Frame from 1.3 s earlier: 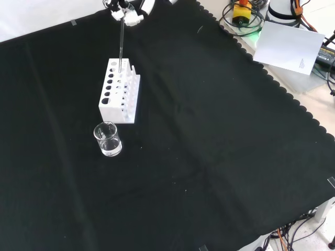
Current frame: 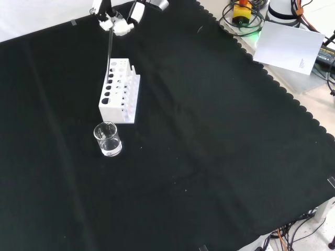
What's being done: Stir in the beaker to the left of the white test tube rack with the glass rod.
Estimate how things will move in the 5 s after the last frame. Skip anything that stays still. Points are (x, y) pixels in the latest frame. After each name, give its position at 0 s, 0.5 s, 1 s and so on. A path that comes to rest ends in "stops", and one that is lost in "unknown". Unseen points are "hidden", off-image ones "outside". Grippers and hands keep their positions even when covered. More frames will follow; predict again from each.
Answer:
glass rod: (110, 52) (102, 62) (99, 71) (106, 78) (109, 90) (109, 97) (106, 101) (102, 105) (103, 108) (110, 112) (108, 118)
robot's hand: (113, 29) (105, 37) (102, 44) (110, 53) (113, 67) (112, 75) (107, 81) (101, 87) (102, 90) (112, 96) (111, 104)

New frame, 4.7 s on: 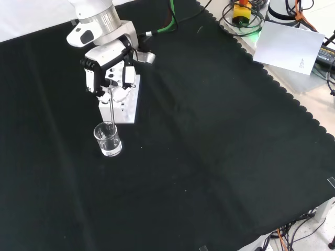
glass rod: (113, 115) (106, 121) (97, 116) (104, 111) (107, 113) (98, 119) (91, 115) (99, 111) (107, 111) (106, 121) (99, 118)
robot's hand: (114, 99) (105, 106) (92, 99) (104, 92) (109, 96) (101, 105) (81, 97) (96, 93) (105, 95) (105, 106) (97, 102)

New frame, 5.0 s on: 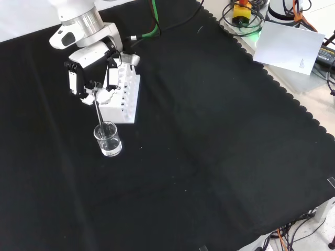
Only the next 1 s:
glass rod: (99, 118) (101, 111) (104, 104)
robot's hand: (97, 102) (99, 93) (103, 85)

